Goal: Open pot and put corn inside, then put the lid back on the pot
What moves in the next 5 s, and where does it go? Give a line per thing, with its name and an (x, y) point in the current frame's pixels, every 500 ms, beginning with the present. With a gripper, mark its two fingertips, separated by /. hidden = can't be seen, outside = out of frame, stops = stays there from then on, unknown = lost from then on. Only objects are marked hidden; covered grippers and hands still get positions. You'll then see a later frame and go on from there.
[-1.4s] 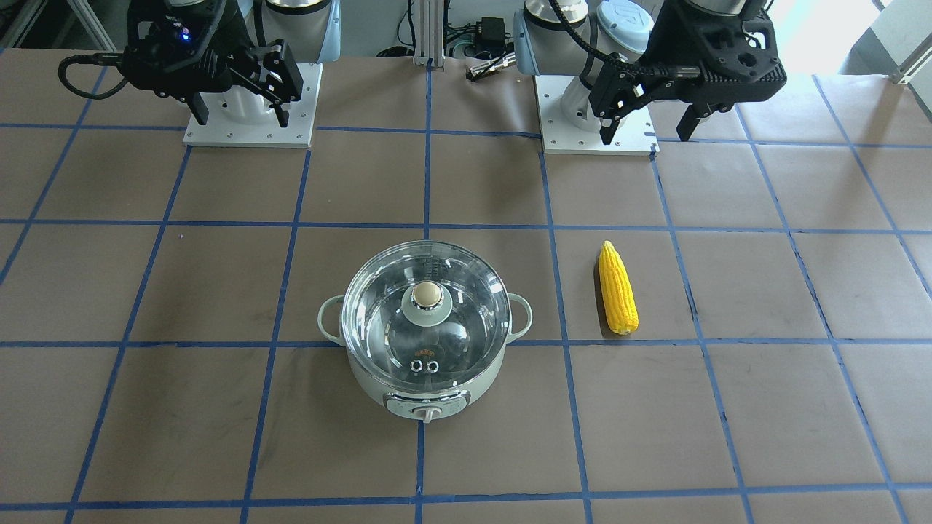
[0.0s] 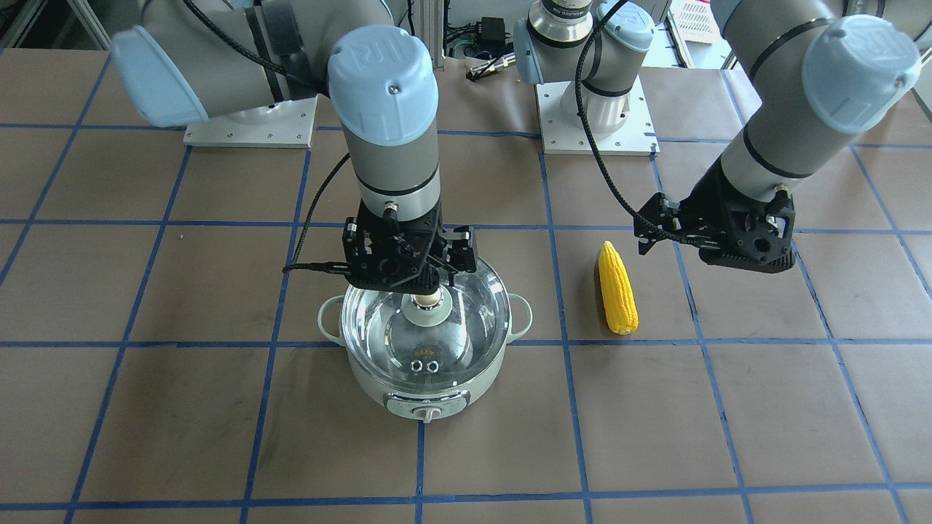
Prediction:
glass pot lid: (427, 310) (427, 310) (427, 310) (421, 304) (404, 282) (303, 243) (197, 204) (203, 188) stops
yellow corn cob: (617, 288) (617, 288) (617, 288) (617, 288) (617, 288) (622, 285) (627, 281) (626, 267) (548, 275) (481, 286) (452, 297)
robot's left gripper: (706, 257)/(644, 248) (657, 266)/(605, 259) (646, 295)/(597, 292) (644, 303)/(596, 300) (643, 305)/(596, 302) (630, 307)/(605, 305) (640, 303)/(622, 302) (648, 289)/(627, 289) (545, 286)/(521, 282) (480, 298)/(456, 294) (457, 312)/(433, 309)
robot's right gripper: (443, 283)/(375, 275) (463, 309)/(401, 302) (451, 312)/(400, 307) (442, 311)/(409, 308) (433, 277)/(396, 275) (277, 218)/(235, 214) (211, 186)/(166, 183) (217, 170)/(174, 168) stops

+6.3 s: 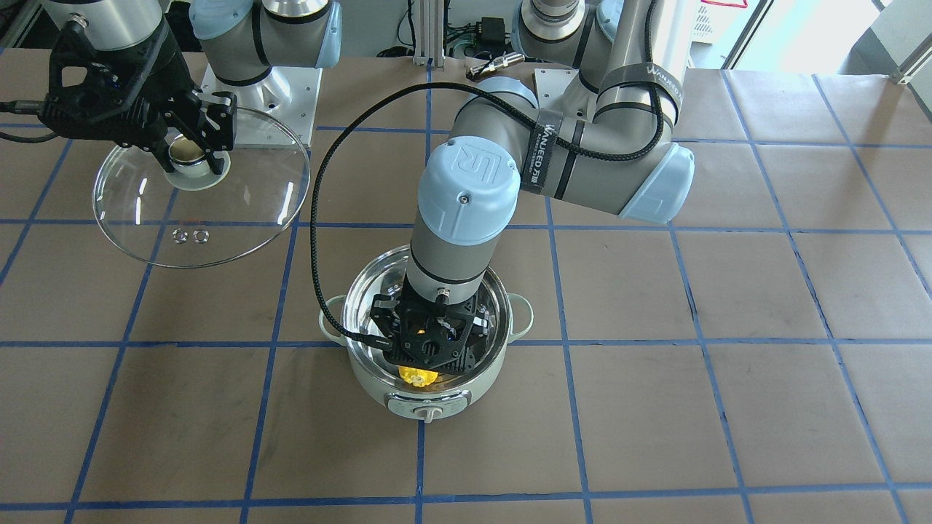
glass pot lid: (201, 188) (201, 195) (222, 209) (298, 244) (374, 278) (426, 302) (427, 303) (428, 305) (429, 307) stops
robot's left gripper: (441, 353)/(407, 347) (462, 340)/(400, 330) (481, 297)/(414, 284) (602, 233)/(529, 226) (650, 208)/(574, 203) stops
robot's right gripper: (215, 171)/(172, 169) (214, 171)/(171, 169) (221, 198)/(178, 196) (352, 265)/(312, 263) (428, 286)/(392, 283) (444, 295)/(410, 292) (444, 299)/(410, 296) (443, 300)/(410, 298) (445, 305)/(411, 303) stops

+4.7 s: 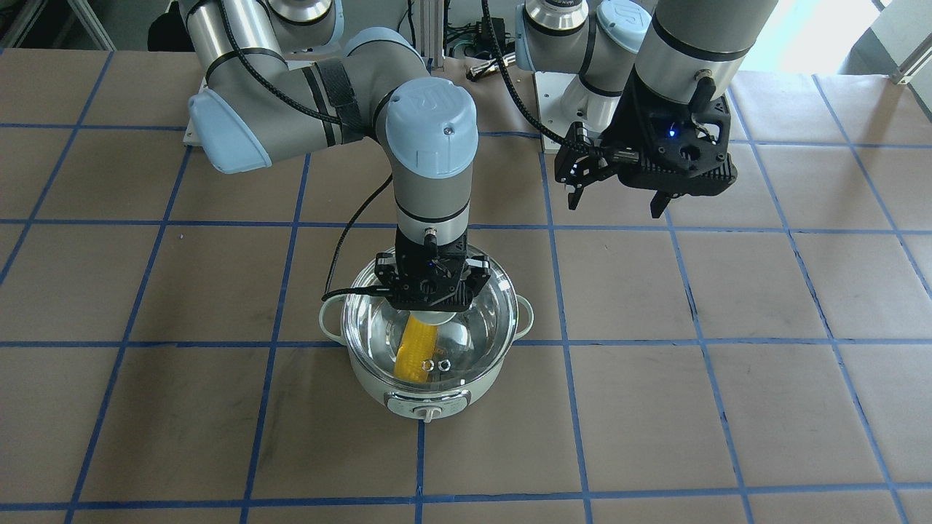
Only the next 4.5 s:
robot's right gripper: (448, 310)/(414, 309) (445, 312)/(411, 310) (443, 312)/(409, 310) (442, 312)/(408, 311) (440, 312)/(406, 310) (439, 309)/(405, 307) (442, 308)/(409, 307) (451, 298)/(387, 296) (348, 231)/(270, 231) (238, 176)/(154, 177)

